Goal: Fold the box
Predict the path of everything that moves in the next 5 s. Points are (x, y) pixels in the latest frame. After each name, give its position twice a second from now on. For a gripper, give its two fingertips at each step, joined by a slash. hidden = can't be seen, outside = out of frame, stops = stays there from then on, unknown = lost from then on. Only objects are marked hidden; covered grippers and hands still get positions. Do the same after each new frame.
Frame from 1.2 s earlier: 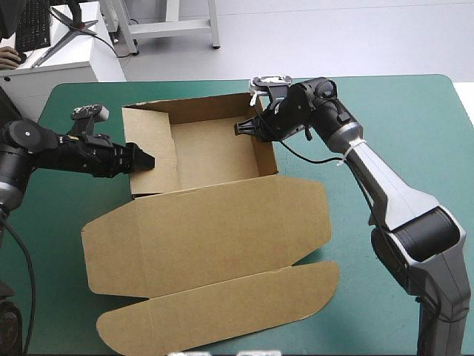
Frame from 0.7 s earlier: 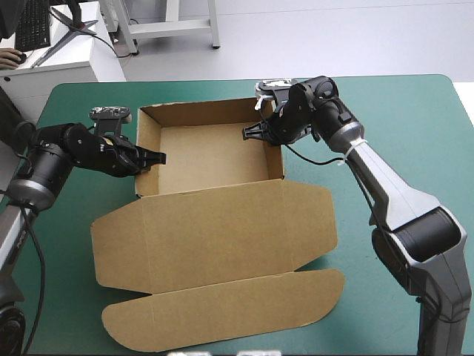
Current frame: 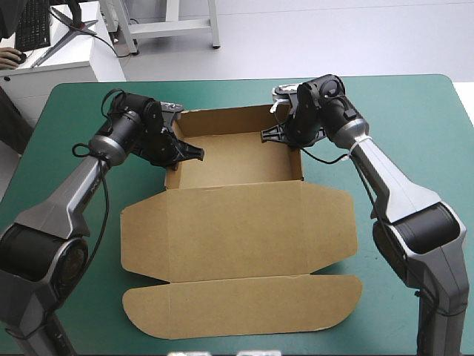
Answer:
brown cardboard box: (238, 227) (239, 229) (239, 231) (240, 233) (240, 233) (240, 233) (259, 223) (292, 206) (335, 203) (384, 209) (433, 215)
left gripper: (173, 151)/(176, 155) (170, 136)/(173, 139) (167, 121)/(171, 124) (163, 106)/(168, 108) (116, 123)/(121, 126) (68, 140)/(74, 144) (52, 199)/(58, 202) (58, 286)/(64, 289) (61, 319)/(67, 321) stops
right gripper: (287, 141)/(293, 140) (290, 131)/(296, 130) (293, 121)/(298, 120) (295, 111)/(301, 111) (291, 131)/(301, 130) (287, 151)/(300, 149) (306, 151)/(318, 150) (342, 139)/(350, 139) outside outside outside

